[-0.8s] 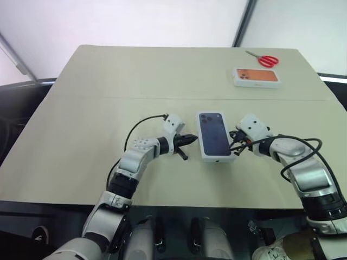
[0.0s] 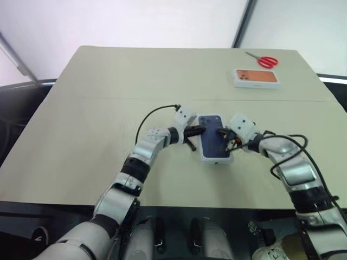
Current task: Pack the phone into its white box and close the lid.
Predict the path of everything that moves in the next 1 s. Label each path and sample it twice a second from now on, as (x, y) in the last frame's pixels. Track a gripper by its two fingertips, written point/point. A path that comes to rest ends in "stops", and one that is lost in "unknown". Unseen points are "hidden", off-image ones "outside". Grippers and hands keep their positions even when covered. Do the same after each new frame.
left gripper: (206, 129)/(205, 128) (185, 148)/(178, 137) (139, 137)/(127, 122)
right gripper: (216, 131)/(217, 129) (219, 149)/(224, 137) (230, 144)/(239, 123)

